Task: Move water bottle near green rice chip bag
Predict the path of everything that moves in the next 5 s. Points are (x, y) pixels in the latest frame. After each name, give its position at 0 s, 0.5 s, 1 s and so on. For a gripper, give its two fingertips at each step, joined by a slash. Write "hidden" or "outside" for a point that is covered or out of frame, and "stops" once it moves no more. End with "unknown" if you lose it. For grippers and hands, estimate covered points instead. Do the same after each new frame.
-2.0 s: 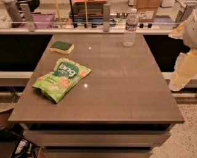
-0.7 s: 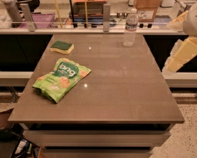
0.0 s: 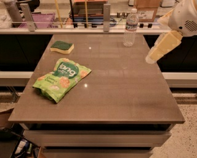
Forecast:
robot gripper with yellow fingers: (149, 60)/(158, 21) (142, 56)/(159, 21) (141, 50)/(160, 19) (141, 48)/(160, 18) (137, 43)/(159, 16) (131, 36)/(152, 13) (125, 31)/(146, 11) (123, 29)/(143, 11) (122, 27)/(141, 12) (121, 25)/(139, 12) (119, 25)/(136, 12)

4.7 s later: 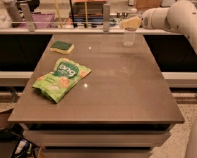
clear plastic water bottle: (131, 29) (131, 29) (130, 29) (128, 29) (127, 29) (126, 28) (126, 29) (125, 27) (129, 23) (131, 22) (128, 24)
robot gripper with yellow fingers: (120, 25)/(139, 12) (118, 25)/(135, 12) (118, 24)/(131, 13) (119, 23)/(128, 15) (121, 22)/(125, 17) (120, 22)/(124, 17) (119, 21)/(123, 17) (120, 18)/(123, 13) (124, 14)/(128, 9) (126, 12)/(130, 7) (122, 15)/(125, 9)

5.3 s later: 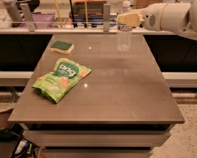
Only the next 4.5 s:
clear plastic water bottle: (125, 27) (121, 34) (116, 41) (107, 49) (98, 56) (91, 63) (89, 68) stops
robot gripper with yellow fingers: (118, 19)/(122, 13) (114, 27)/(118, 20) (109, 35)/(113, 25) (101, 44)/(105, 33) (91, 52)/(96, 41) (84, 58)/(89, 48) (82, 64)/(87, 53) (81, 64)/(87, 54) (81, 65)/(87, 54) (81, 67)/(87, 55)

